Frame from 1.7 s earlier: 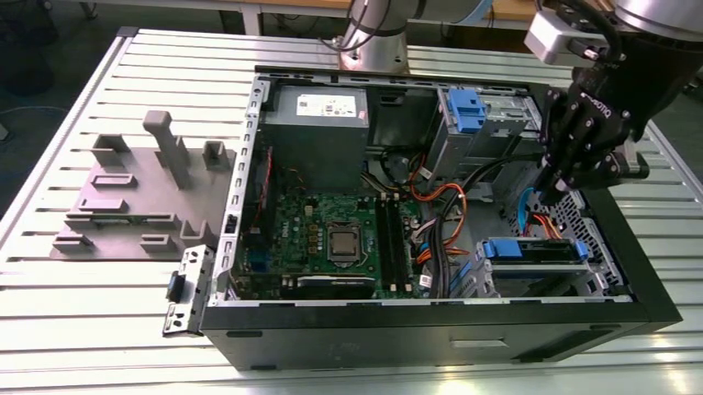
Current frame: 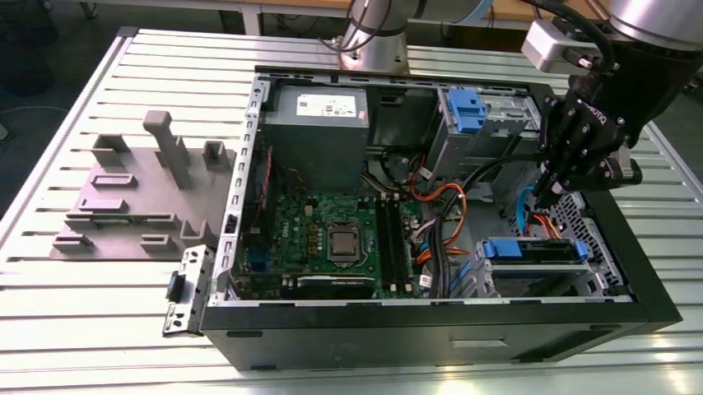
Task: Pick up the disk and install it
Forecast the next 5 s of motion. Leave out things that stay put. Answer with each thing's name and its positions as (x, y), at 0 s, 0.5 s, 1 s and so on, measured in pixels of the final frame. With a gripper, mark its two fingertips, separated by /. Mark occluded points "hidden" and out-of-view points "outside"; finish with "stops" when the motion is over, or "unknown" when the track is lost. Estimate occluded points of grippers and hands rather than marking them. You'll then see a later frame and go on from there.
gripper: (543, 196)/(546, 200) (543, 197)/(546, 201) (543, 197)/(546, 201) (543, 200)/(546, 204) (536, 202)/(539, 206) (536, 208)/(538, 212) (536, 214)/(538, 219) (535, 219)/(537, 224) (535, 223)/(537, 228) stops

